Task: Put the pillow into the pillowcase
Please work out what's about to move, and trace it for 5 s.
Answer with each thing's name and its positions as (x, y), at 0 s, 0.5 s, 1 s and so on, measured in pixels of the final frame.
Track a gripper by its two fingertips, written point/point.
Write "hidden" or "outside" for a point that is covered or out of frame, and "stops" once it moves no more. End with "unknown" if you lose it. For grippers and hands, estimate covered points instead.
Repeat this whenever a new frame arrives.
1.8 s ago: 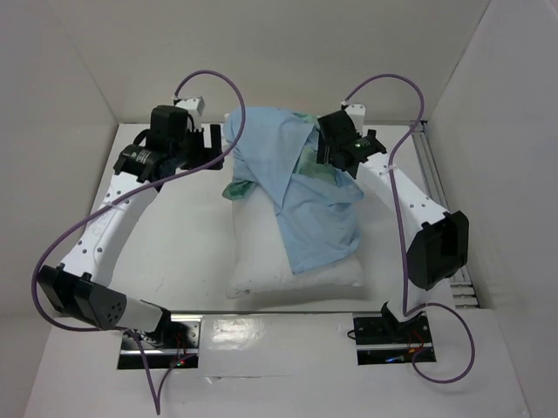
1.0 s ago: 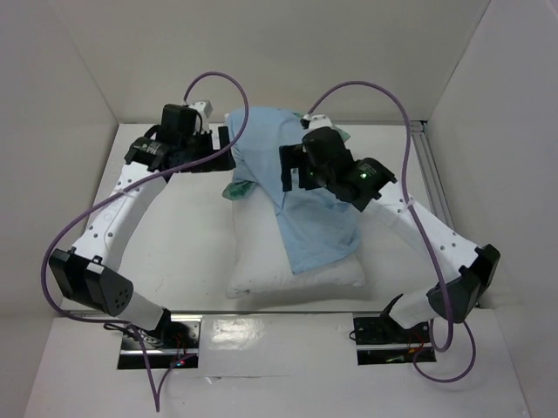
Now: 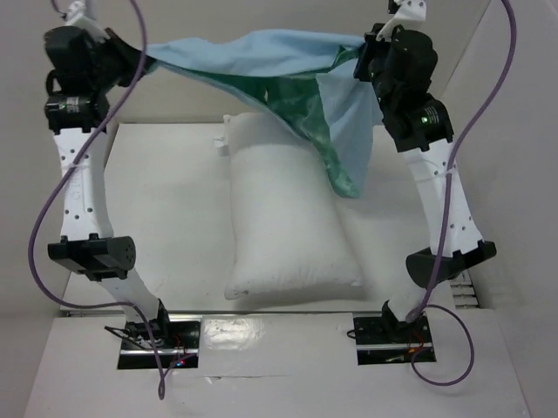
white pillow: (287, 211) (287, 211) (287, 211) (287, 211) (287, 211) (287, 211) (283, 209) (277, 205) (270, 202) (270, 202) (281, 197)
light blue pillowcase with green lining: (297, 87) (276, 144) (258, 192) (258, 192) (258, 192) (258, 192) (252, 189) (240, 183) (224, 177) (174, 195) (168, 222)
robot's left gripper: (153, 57)/(153, 57) (60, 98)/(60, 98) (99, 129)/(113, 107) (251, 147)/(274, 145) (267, 154)/(267, 154) (203, 119)/(206, 118) (254, 188)/(263, 187) (225, 158)/(225, 158) (185, 136)/(185, 136) (145, 138)/(166, 123) (158, 141)/(180, 127)
robot's right gripper: (360, 48)/(360, 48) (279, 154)/(279, 154) (292, 190)/(320, 180) (355, 197)/(379, 211) (341, 213)/(363, 227) (321, 225)/(345, 234) (322, 203)/(346, 211) (294, 181)/(294, 181) (259, 146)/(259, 146) (240, 178)/(269, 171) (301, 230)/(305, 229)

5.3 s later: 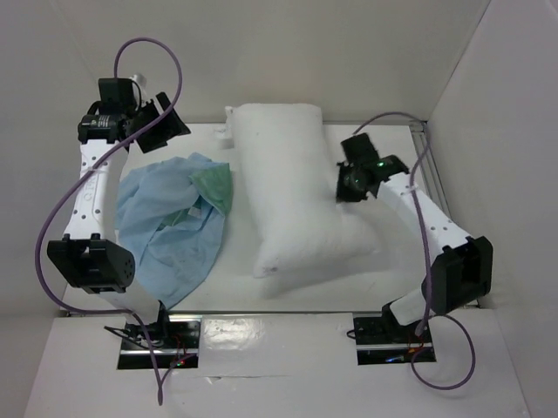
white pillow: (295, 190) (362, 177) (363, 183) (359, 207) (359, 213) (359, 213) (359, 213) (361, 212) (367, 209) (372, 206) (373, 205)
light blue pillowcase with green lining: (171, 223) (171, 223) (171, 223) (171, 223) (171, 223) (173, 221) (183, 199) (192, 182) (191, 184) stops
robot's left gripper: (167, 142)/(189, 130) (178, 156)/(200, 146) (181, 176)/(203, 167) (167, 181)/(190, 170) (120, 169)/(143, 151) (154, 187)/(159, 183) (142, 135)/(142, 135) (144, 127)/(169, 115) (191, 157)/(212, 153) (211, 210)/(232, 203) (209, 206)/(230, 199)
robot's right gripper: (341, 200)/(341, 200) (334, 159)/(366, 162) (334, 183)/(334, 183) (319, 216)/(350, 211) (218, 183)/(245, 169) (221, 207)/(221, 207) (238, 149)/(238, 149) (263, 147)/(263, 147) (263, 144)/(290, 140) (262, 211)/(288, 194) (324, 160)/(324, 160)

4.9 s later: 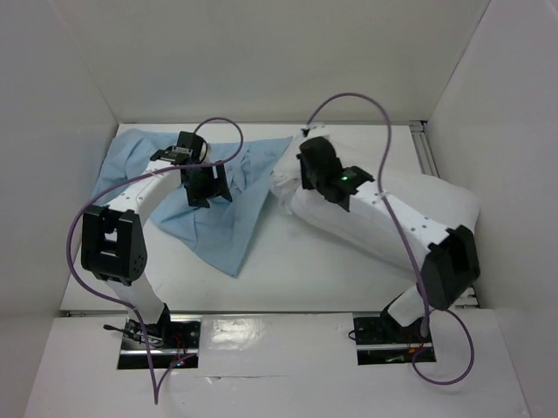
white pillow: (377, 203) (359, 211) (344, 216) (344, 216) (345, 219) (354, 228) (363, 238) (368, 243) (368, 243) (365, 240) (347, 234)
light blue pillowcase with green lining: (190, 186) (190, 188) (190, 190) (190, 190) (191, 190) (194, 194) (198, 198) (200, 200) stops
robot's left gripper: (209, 206)/(231, 199) (204, 206)/(226, 199) (196, 209)/(217, 200) (217, 182)/(239, 175) (250, 205)/(269, 200) (250, 205)/(262, 205) (230, 205)/(253, 208) (235, 185)/(235, 185) (228, 168)/(228, 168) (236, 156)/(236, 156) (236, 157)/(236, 157)
robot's right gripper: (309, 174)/(309, 174) (308, 153)/(308, 153) (251, 213)/(276, 201) (313, 144)/(343, 143) (322, 196)/(322, 196) (321, 197)/(350, 196) (312, 194)/(342, 191) (310, 190)/(339, 186) (272, 201)/(297, 195) (286, 181)/(286, 181) (267, 193)/(267, 193)

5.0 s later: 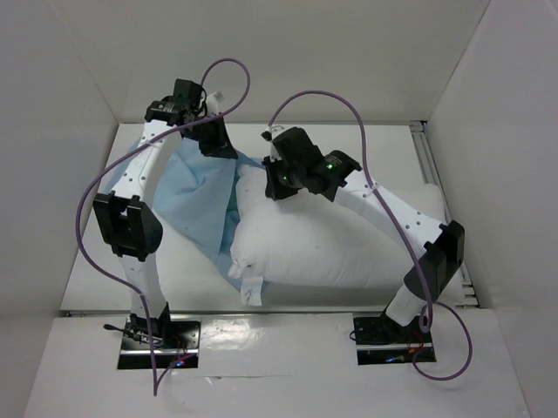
white pillow: (346, 234) (340, 235) (338, 231) (334, 226) (332, 228) (332, 228) (324, 217) (321, 208) (331, 209) (336, 211) (336, 211)
light blue pillowcase with green lining: (202, 200) (209, 205) (209, 211) (209, 210) (209, 211) (207, 209) (205, 204) (205, 192) (207, 175) (208, 170) (205, 188)
robot's left gripper: (236, 157)/(236, 157) (230, 159)/(230, 159) (227, 176)/(227, 176) (217, 173)/(217, 173) (216, 174)/(216, 174) (211, 174)/(211, 174) (207, 175)/(207, 175) (206, 176)/(206, 176) (209, 173)/(209, 173) (218, 165)/(223, 162) (231, 147)/(240, 142)
robot's right gripper: (267, 193)/(267, 193) (258, 185)/(258, 185) (265, 172)/(265, 172) (266, 172)/(266, 172) (243, 186)/(270, 178) (232, 232)/(253, 209) (236, 216)/(236, 216) (226, 180)/(226, 180) (247, 181)/(247, 181) (242, 193)/(242, 193) (237, 185)/(262, 178)

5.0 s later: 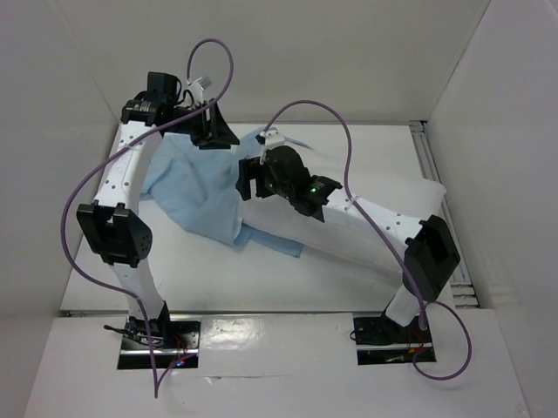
white pillow: (336, 211) (336, 211) (336, 211) (336, 211) (334, 207) (323, 203) (324, 217) (323, 217) (323, 216) (323, 213) (326, 207)
light blue pillowcase with green lining: (205, 189) (202, 189) (202, 189) (202, 189) (201, 187) (211, 182) (223, 180) (222, 183) (222, 180) (221, 177) (223, 175)
robot's left gripper: (231, 147)/(240, 142) (250, 157)/(274, 157) (247, 154)/(270, 156) (253, 156)/(259, 157) (258, 154)/(258, 154) (297, 152)/(297, 152) (302, 147)/(302, 147) (281, 149)/(300, 147) (221, 168)/(222, 167) (219, 250)/(240, 246) (222, 237)/(240, 234)
robot's right gripper: (237, 185)/(262, 178) (305, 149)/(334, 153) (316, 162)/(344, 166) (313, 171)/(340, 174) (320, 174)/(320, 174) (306, 160)/(306, 160) (314, 168)/(314, 168) (311, 174)/(311, 174) (312, 171)/(312, 171) (309, 165)/(309, 165) (310, 165)/(310, 165)

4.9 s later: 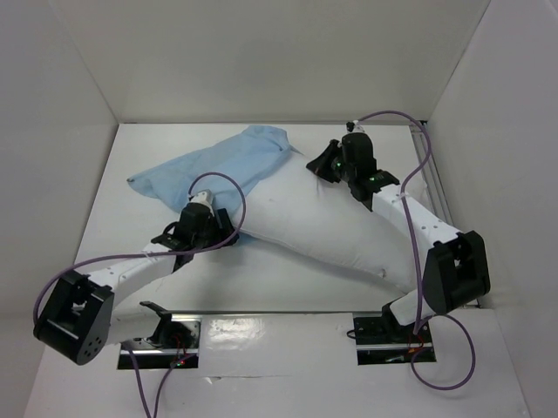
white pillow: (323, 211) (335, 196) (341, 192) (335, 196) (322, 203) (315, 212) (315, 214) (305, 208) (312, 223) stops
light blue pillowcase with green lining: (221, 177) (228, 167) (225, 189) (221, 217) (218, 228) (213, 239) (214, 242) (216, 215) (213, 185) (212, 175) (212, 174)
robot's left gripper: (219, 239)/(238, 235) (239, 227)/(239, 227) (282, 195)/(282, 195) (266, 272)/(283, 276) (270, 210)/(277, 213) (245, 165)/(268, 164) (249, 179)/(249, 179) (292, 154)/(292, 154) (302, 158)/(309, 157) (217, 127)/(217, 127) (197, 252)/(220, 245)
robot's right gripper: (309, 165)/(309, 165) (312, 162)/(312, 162) (322, 131)/(322, 131) (303, 164)/(303, 164) (294, 173)/(294, 173) (283, 184)/(283, 184) (286, 187)/(286, 187) (293, 171)/(293, 171) (296, 174)/(296, 174) (282, 138)/(311, 144) (265, 154)/(295, 143)

